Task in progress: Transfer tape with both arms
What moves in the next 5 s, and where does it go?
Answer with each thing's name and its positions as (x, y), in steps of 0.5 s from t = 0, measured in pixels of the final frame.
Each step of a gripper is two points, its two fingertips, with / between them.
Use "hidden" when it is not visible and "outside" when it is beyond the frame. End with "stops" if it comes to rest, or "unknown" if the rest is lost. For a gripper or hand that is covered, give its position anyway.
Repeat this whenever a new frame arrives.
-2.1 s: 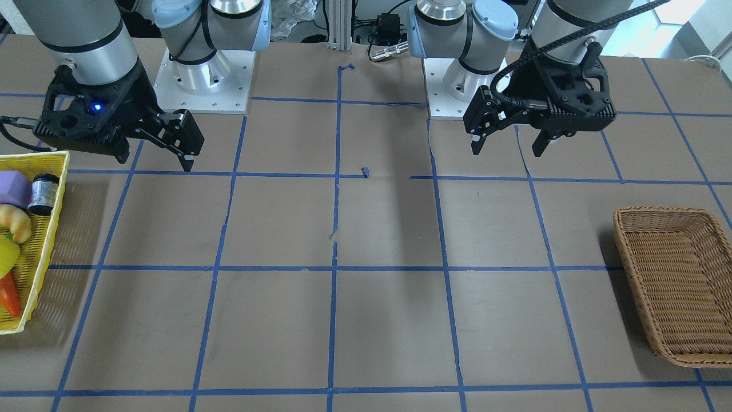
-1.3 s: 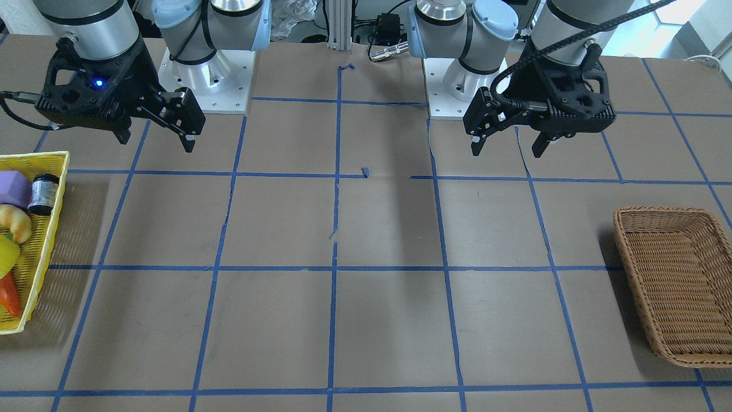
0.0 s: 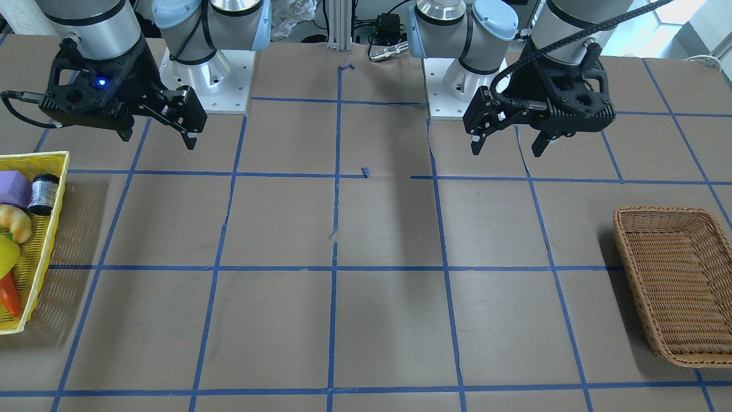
robot's right gripper: (191, 145)/(132, 138) (191, 146)/(131, 138) (191, 145)/(131, 137) (152, 161)/(91, 147) (24, 200)/outside outside outside outside outside outside (79, 271)/(70, 265)

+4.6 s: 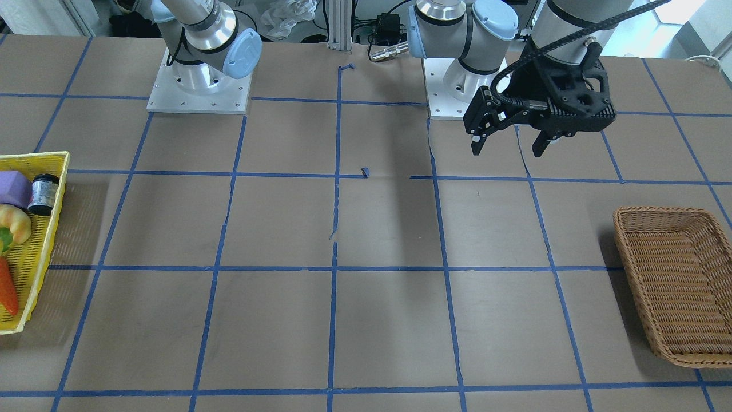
yellow tape roll: hidden hidden hidden (299, 286) (323, 281) (334, 278) stops
robot's left gripper: (532, 153)/(476, 152) (532, 153)/(476, 152) (532, 153)/(476, 152) (532, 153)/(476, 152) (532, 153)/(476, 152) (532, 153)/(476, 152) (533, 153)/(477, 152) (530, 153)/(475, 152) (513, 167)/(460, 169) (442, 236)/(394, 241) (393, 280)/(348, 283)
robot's right gripper: outside (114, 275)/(106, 268) (247, 287)/(240, 280) (324, 299)/(318, 291) (349, 297)/(344, 289) (351, 293)/(343, 283) (337, 299)/(307, 273) (217, 257)/(169, 235) (199, 198)/(145, 180) (212, 176)/(153, 170) (189, 174)/(129, 169)

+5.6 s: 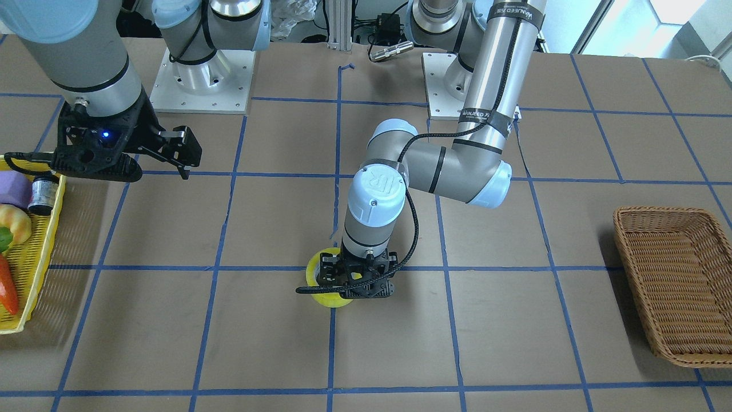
yellow tape roll: (334, 278) (335, 282) (381, 282) (521, 277) (618, 275) (644, 277) (670, 280) (687, 282) stops
robot's left gripper: (373, 282)/(334, 283) (359, 284)/(349, 284) (389, 285)/(378, 285) (531, 283)/(518, 284) (684, 267)/(672, 266) outside/(731, 263) (724, 280)/(715, 278) outside/(710, 282) (720, 276)/(665, 272) (586, 219)/(529, 221) (552, 166)/(494, 168)
robot's right gripper: (185, 174)/(125, 169) (187, 171)/(126, 166) (190, 166)/(130, 162) (194, 165)/(133, 162) (197, 165)/(137, 162) stops

